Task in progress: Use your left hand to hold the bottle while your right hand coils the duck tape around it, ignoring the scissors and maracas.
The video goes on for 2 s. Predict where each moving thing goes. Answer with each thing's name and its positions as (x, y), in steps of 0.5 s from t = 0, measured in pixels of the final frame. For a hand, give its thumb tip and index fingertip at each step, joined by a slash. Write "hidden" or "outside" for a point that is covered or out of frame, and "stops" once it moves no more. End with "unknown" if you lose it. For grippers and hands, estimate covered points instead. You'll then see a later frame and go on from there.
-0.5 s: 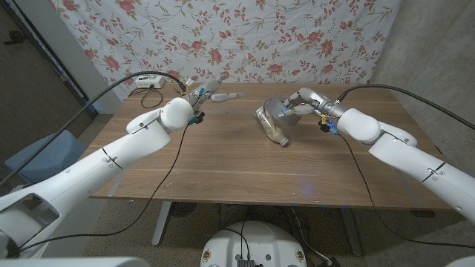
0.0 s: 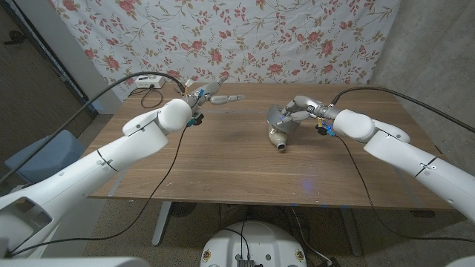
beige plastic bottle: (277, 132) (273, 127) (267, 125) (258, 127) (256, 127)
right robot hand: (278, 123)/(282, 114) (280, 123)/(283, 114) (280, 120)/(283, 112) (278, 113)/(281, 106) (278, 104)/(281, 99)

